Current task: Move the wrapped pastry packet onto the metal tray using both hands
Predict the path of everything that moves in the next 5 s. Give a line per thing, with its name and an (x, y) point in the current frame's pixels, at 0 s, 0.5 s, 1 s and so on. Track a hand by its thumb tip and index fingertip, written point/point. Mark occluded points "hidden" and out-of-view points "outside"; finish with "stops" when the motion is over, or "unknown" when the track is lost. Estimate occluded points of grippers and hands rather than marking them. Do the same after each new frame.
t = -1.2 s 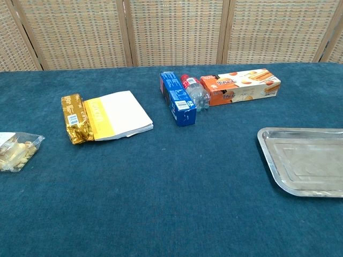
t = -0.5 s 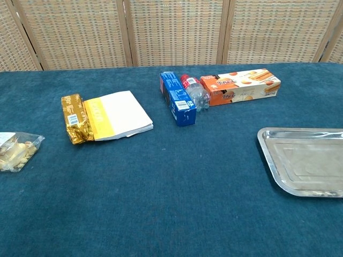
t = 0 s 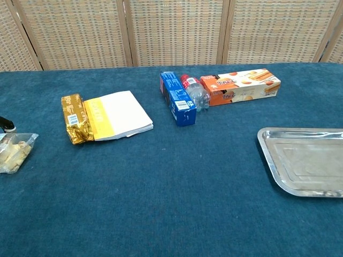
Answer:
clear wrapped pastry packet: (1, 153) (64, 133) (148, 143) (180, 163) (180, 163) (180, 163) (178, 161) (228, 137) (294, 129) (320, 156) (320, 160)
left robot hand: (0, 165)/(13, 131) (61, 149)/(78, 109) (138, 151)/(163, 103) (98, 133)/(124, 72) (4, 94)/(21, 27) outside outside outside outside outside outside
right robot hand: outside outside outside outside (308, 128)/(283, 80) (222, 181)/(155, 137) (196, 172)/(149, 140) (241, 144)/(200, 115) (313, 132)/(266, 99) (342, 130)/(305, 88) (342, 99)/(325, 52)

